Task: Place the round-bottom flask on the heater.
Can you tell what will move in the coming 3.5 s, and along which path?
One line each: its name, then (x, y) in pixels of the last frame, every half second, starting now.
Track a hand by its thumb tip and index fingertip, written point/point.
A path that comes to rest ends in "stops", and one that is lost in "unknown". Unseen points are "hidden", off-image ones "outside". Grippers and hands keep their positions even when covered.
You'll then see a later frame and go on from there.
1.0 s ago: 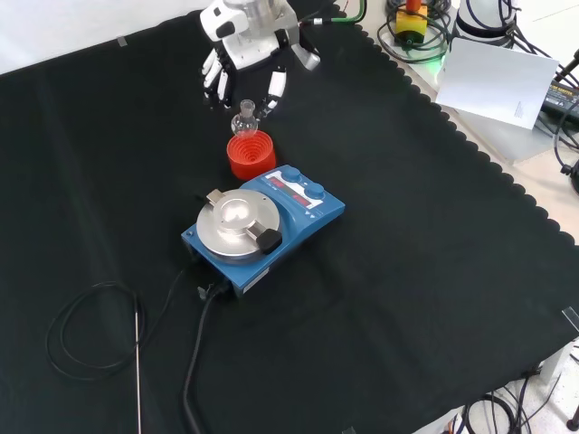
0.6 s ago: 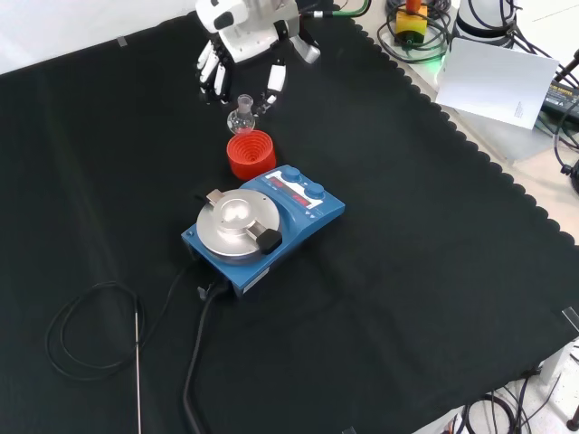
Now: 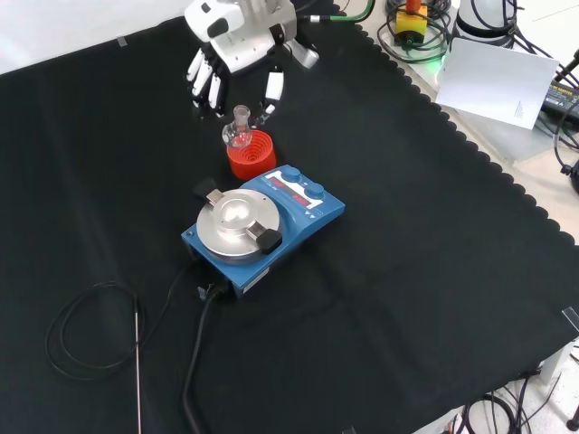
glass round-bottom flask: (237, 130) (242, 158) (243, 178) (241, 193) (235, 203) stops
white five-fingered robot hand: (252, 124)/(222, 117) (257, 150)/(230, 149) (260, 171)/(233, 169) (256, 183)/(230, 186) (251, 192)/(223, 194) (251, 191)/(213, 194) (252, 190)/(204, 193) (252, 190)/(194, 193)

